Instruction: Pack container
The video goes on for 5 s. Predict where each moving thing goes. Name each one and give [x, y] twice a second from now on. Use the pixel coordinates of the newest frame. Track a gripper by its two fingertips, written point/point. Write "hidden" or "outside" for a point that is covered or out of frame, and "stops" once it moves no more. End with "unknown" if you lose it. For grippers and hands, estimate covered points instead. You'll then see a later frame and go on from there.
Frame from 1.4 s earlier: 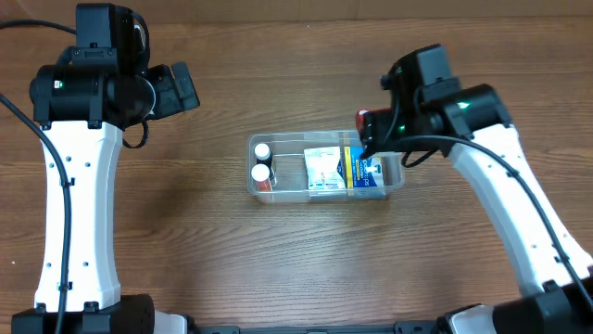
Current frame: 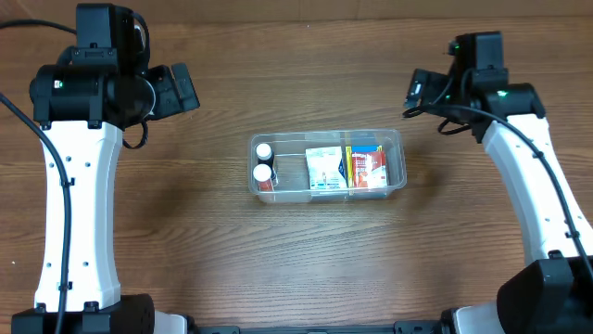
robot's left gripper: [138, 109]/[190, 92] [135, 119]/[193, 108] [141, 201]/[195, 191] [150, 212]/[202, 203] [153, 212]/[204, 203] [156, 214]/[206, 204] [158, 214]/[207, 205] [158, 214]/[207, 205] [158, 214]/[207, 205] [151, 215]/[202, 206] [150, 202]/[199, 195]
robot's right gripper: [411, 93]/[458, 104] [444, 104]/[494, 120] [439, 170]/[487, 187] [435, 172]/[482, 189] [437, 173]/[484, 190] [435, 189]/[479, 196] [428, 186]/[476, 185] [422, 191]/[472, 186] stops

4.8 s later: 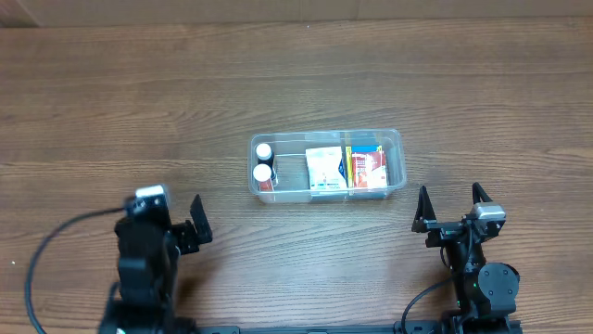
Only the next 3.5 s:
robot's left gripper: [146, 207]/[197, 199] [150, 190]/[203, 189] [163, 197]/[213, 201] stops

